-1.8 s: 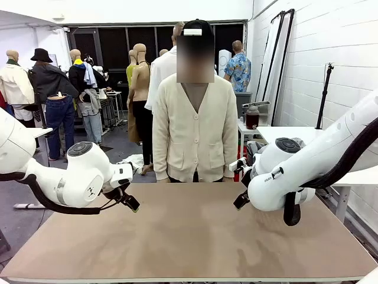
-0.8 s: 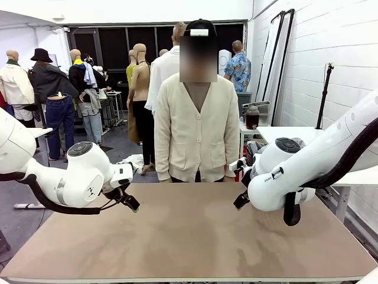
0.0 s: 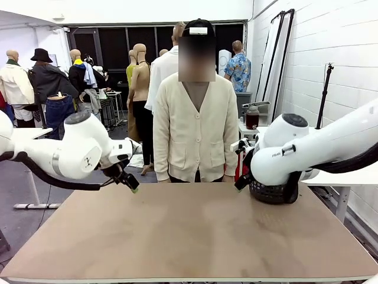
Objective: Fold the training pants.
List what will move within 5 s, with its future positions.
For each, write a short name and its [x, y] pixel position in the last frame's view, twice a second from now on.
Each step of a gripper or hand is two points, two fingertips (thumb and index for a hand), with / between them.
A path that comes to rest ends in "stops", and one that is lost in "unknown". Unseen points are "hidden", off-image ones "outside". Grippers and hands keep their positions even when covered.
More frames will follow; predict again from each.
gray training pants: [276, 164] [276, 164] [276, 164] [276, 164] [276, 164] [276, 164] [276, 164] [276, 164] [276, 161] [277, 146] [275, 110]
hand on the left: [170, 189]/[167, 197] [170, 189]/[167, 197] [170, 189]/[167, 197] [171, 189]/[168, 197] [172, 189]/[168, 197] [175, 185]/[172, 192] [187, 167]/[186, 174] outside outside outside [276, 47]/[279, 47]
hand on the right: [224, 186]/[226, 194] [224, 186]/[226, 194] [224, 186]/[226, 194] [225, 186]/[227, 194] [225, 186]/[227, 194] [227, 182]/[230, 188] [232, 167]/[237, 169] [227, 164]/[232, 167] [223, 161]/[227, 165] stops
robot's left gripper: [135, 191]/[120, 182] [134, 177]/[118, 169] [134, 175]/[119, 167] stops
robot's right gripper: [253, 180]/[238, 190] [256, 163]/[242, 174] stops

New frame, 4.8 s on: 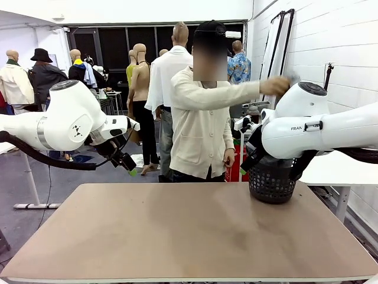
gray training pants: [278, 136] [264, 81] [218, 64] [172, 80] [164, 115] [183, 137] [186, 150] [189, 162] [190, 170] [189, 160] [187, 137]
hand on the left: [287, 83]/[289, 88] [265, 11]/[269, 7] outside outside [159, 33]/[161, 28] [164, 72]/[162, 71] [163, 98]/[160, 101] [161, 118]/[158, 125] [160, 132]/[156, 139] [155, 112]/[152, 119] [149, 70]/[146, 77]
hand on the right: [224, 162]/[228, 166] [223, 162]/[226, 167] [222, 163]/[225, 168] [221, 154]/[222, 161] [211, 126]/[212, 135] [201, 108]/[203, 117] [206, 115]/[208, 121] [211, 124]/[213, 130] [216, 137]/[218, 144] [220, 118]/[222, 124] [223, 76]/[224, 83]

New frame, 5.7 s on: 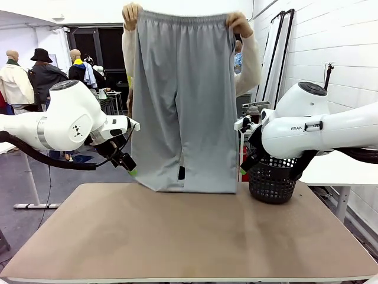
gray training pants: [185, 104] [187, 121] [189, 137] [192, 149] [197, 144] [196, 142] [189, 142] [184, 140] [181, 139] [184, 140] [188, 141]
hand on the left: [141, 11]/[136, 18] [155, 41]/[154, 45] [169, 72]/[172, 72] [182, 96]/[188, 94] [186, 94]/[192, 94] [178, 83]/[180, 81] [182, 90]/[188, 91] [186, 82]/[186, 88] [186, 77]/[187, 83] [188, 78]/[190, 85] [176, 83]/[178, 90]
hand on the right: [227, 17]/[228, 25] [216, 44]/[218, 51] [206, 71]/[208, 77] [199, 92]/[201, 97] [208, 88]/[205, 93] [211, 83]/[206, 89] [200, 89]/[194, 94] [199, 113]/[193, 116] [201, 130]/[198, 132] [201, 104]/[196, 107] [204, 83]/[198, 87]

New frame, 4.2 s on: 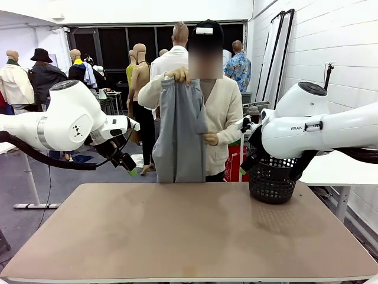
gray training pants: [181, 138] [185, 140] [189, 141] [186, 141] [178, 142] [179, 138] [174, 131] [170, 128] [171, 136] [176, 135] [178, 134]
hand on the left: [185, 77]/[188, 84] [189, 79]/[191, 85] [168, 86]/[169, 93] [164, 86]/[160, 92] [175, 84]/[183, 88] [178, 75]/[179, 80] [176, 64]/[177, 69] [171, 59]/[173, 65] [174, 76]/[175, 82] [184, 77]/[187, 83] [187, 74]/[189, 81]
hand on the right: [203, 134]/[202, 137] [200, 84]/[192, 87] [207, 82]/[203, 87] [201, 82]/[195, 89] [191, 90]/[186, 95] [197, 127]/[191, 131] [200, 152]/[195, 159] [199, 169]/[194, 180] [201, 175]/[203, 182] [237, 176]/[240, 179] [239, 176]/[242, 180]

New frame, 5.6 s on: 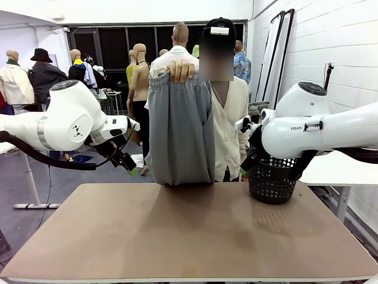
gray training pants: [181, 133] [183, 137] [186, 140] stops
hand on the left: [190, 71]/[191, 78] [194, 78]/[196, 85] [198, 85]/[200, 93] [201, 89]/[203, 97] [202, 89]/[204, 97] [200, 89]/[203, 96] [201, 88]/[203, 95] stops
hand on the right: [241, 176]/[244, 180] [238, 175]/[241, 180] [236, 175]/[238, 180] [234, 175]/[237, 181] stops
robot's left gripper: [133, 174]/[118, 165] [133, 174]/[118, 165] [129, 175]/[116, 164] [124, 178]/[119, 163] [125, 174]/[122, 158] [126, 176]/[123, 159] [124, 170]/[125, 154] [133, 162]/[134, 146] [143, 160]/[144, 143] [144, 161]/[146, 145] [147, 160]/[149, 144]
robot's right gripper: [256, 161]/[242, 172] [256, 161]/[242, 172] [254, 160]/[242, 173] [244, 154]/[238, 169] [239, 156]/[236, 172] [239, 154]/[236, 171] [237, 150]/[234, 167] [234, 146]/[232, 162] [228, 143]/[226, 159] [228, 146]/[227, 161] [224, 144]/[223, 159]

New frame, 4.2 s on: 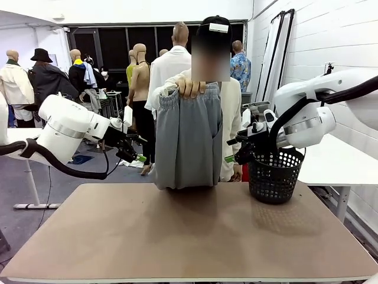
robot's left gripper: [145, 160]/[146, 144] [144, 161]/[146, 145] [150, 159]/[152, 143] [154, 154]/[157, 138] [161, 148]/[162, 131] [165, 145]/[165, 128] [164, 146]/[165, 129] [170, 140]/[170, 123] [173, 135]/[172, 119] [176, 135]/[175, 121] [178, 133]/[178, 119]
robot's right gripper: [228, 145]/[226, 160] [229, 146]/[227, 161] [222, 141]/[221, 156] [221, 137]/[220, 152] [217, 127]/[217, 143] [215, 124]/[216, 140] [216, 125]/[216, 140] [211, 121]/[213, 137] [209, 118]/[211, 133] stops

